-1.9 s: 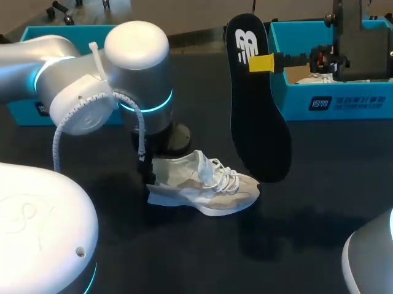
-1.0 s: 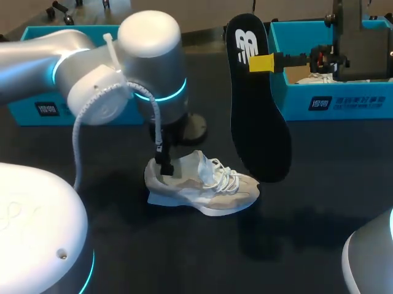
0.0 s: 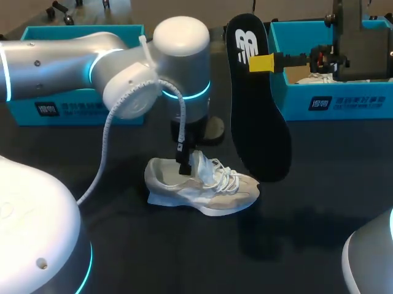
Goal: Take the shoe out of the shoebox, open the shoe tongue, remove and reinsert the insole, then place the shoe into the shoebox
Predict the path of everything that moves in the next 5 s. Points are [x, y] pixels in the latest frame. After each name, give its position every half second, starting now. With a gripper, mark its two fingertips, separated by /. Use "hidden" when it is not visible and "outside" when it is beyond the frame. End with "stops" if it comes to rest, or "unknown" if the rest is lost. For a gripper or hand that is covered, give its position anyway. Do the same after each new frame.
white and beige sneaker: [201, 186] [201, 185] [201, 183] [197, 182] [189, 178] [185, 177] [185, 177] [198, 179] [202, 185] [201, 188] [200, 189]
robot's left gripper: [191, 149]/[187, 175] [190, 157]/[188, 169] [188, 167]/[188, 168] [184, 167]/[183, 168] [184, 159]/[182, 160] [183, 157]/[182, 157] [190, 156]/[188, 156] [206, 160]/[204, 160] [209, 167]/[207, 167] [209, 174]/[208, 173] [207, 174]/[205, 173]

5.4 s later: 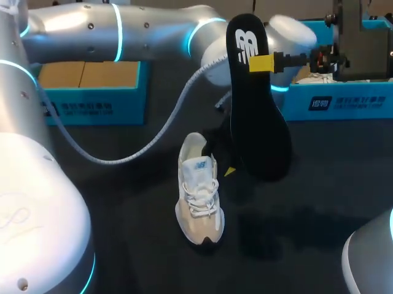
black and blue insole: [256, 102] [256, 102] [257, 100] [265, 96] [283, 92] [294, 95] [300, 96] [304, 91] [311, 82] [314, 76] [316, 73]
robot's left gripper: [223, 173]/[204, 166] [232, 149]/[200, 144] [230, 125]/[196, 125] [229, 110]/[194, 114] [225, 99]/[191, 106] [223, 98]/[189, 106] [223, 98]/[189, 106] [222, 86]/[189, 100] [219, 76]/[188, 94] [221, 65]/[191, 87] [222, 52]/[196, 80]
robot's right gripper: [250, 65]/[250, 65] [250, 65]/[250, 65] [250, 65]/[250, 65] [260, 52]/[260, 53] [284, 51]/[284, 51] [298, 56]/[298, 56] [302, 55]/[302, 56] [307, 51]/[307, 51] [318, 39]/[318, 40] [318, 30]/[318, 31] [322, 28]/[321, 28]

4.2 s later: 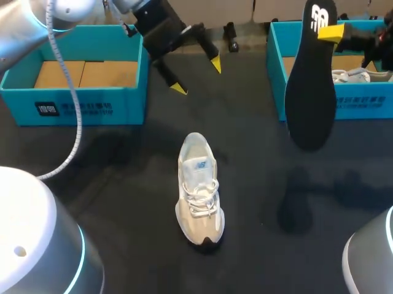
black and blue insole: [313, 78] [315, 75] [317, 71] [319, 67] [314, 61] [309, 52] [295, 47] [279, 44] [265, 43] [256, 49] [253, 52]
robot's left gripper: [218, 73]/[188, 92] [222, 60]/[194, 83] [220, 50]/[197, 80] [219, 50]/[197, 83] [217, 38]/[204, 72] [214, 45]/[208, 76] [218, 39]/[215, 71] [233, 38]/[230, 70] [245, 33]/[242, 61] [250, 38]/[247, 56] [251, 43]/[250, 50]
robot's right gripper: [318, 35]/[318, 36] [319, 28]/[319, 29] [321, 29]/[321, 29] [320, 27]/[320, 28] [319, 21]/[319, 22] [312, 16]/[312, 17] [292, 15]/[292, 16] [274, 14]/[274, 15] [258, 14]/[258, 15] [248, 18]/[248, 19] [247, 21]/[247, 22]

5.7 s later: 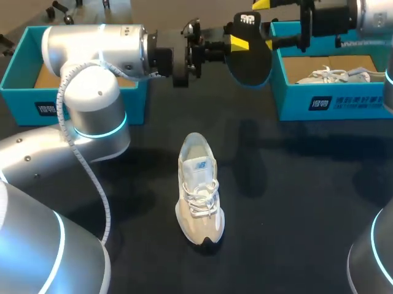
black and blue insole: [249, 51] [239, 53] [230, 53] [223, 55] [219, 55] [217, 56] [212, 56] [208, 55] [203, 55] [204, 57] [203, 61]
robot's left gripper: [248, 48]/[247, 50] [238, 49]/[238, 51] [230, 50]/[229, 52] [222, 50]/[222, 53] [218, 52]/[218, 54] [216, 52]/[216, 54] [215, 55]/[214, 57] [197, 46]/[197, 49] [202, 54]/[202, 57] [204, 54]/[204, 56] [203, 52]/[203, 53]
robot's right gripper: [252, 11]/[255, 39] [269, 25]/[275, 58] [270, 25]/[277, 58] [272, 41]/[275, 70] [286, 50]/[286, 78] [293, 54]/[292, 83] stops

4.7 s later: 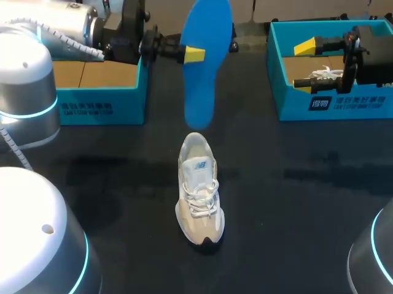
black and blue insole: [204, 58] [203, 62] [204, 81] [210, 91] [217, 96] [221, 95] stops
robot's left gripper: [204, 53]/[204, 54] [203, 55]/[203, 55] [205, 68]/[205, 67] [209, 81]/[209, 80] [215, 79]/[215, 77] [219, 77]/[219, 75] stops
robot's right gripper: [294, 54]/[293, 83] [294, 54]/[293, 83] [294, 54]/[293, 83] [287, 52]/[290, 82] [270, 47]/[283, 77] [255, 39]/[277, 68] [245, 34]/[275, 61] [234, 33]/[269, 55] [231, 33]/[269, 52] [229, 43]/[267, 60] [215, 44]/[256, 53]

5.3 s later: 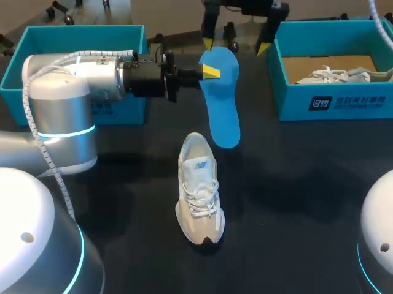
robot's right gripper: [211, 49]/[254, 53] [200, 58]/[243, 58] [202, 60]/[245, 59] [202, 61]/[245, 59] [211, 62]/[255, 63] [237, 64]/[280, 67] [255, 68]/[294, 74] [260, 73]/[291, 83] [274, 71]/[294, 86] [283, 74]/[290, 92] [283, 79]/[286, 99]

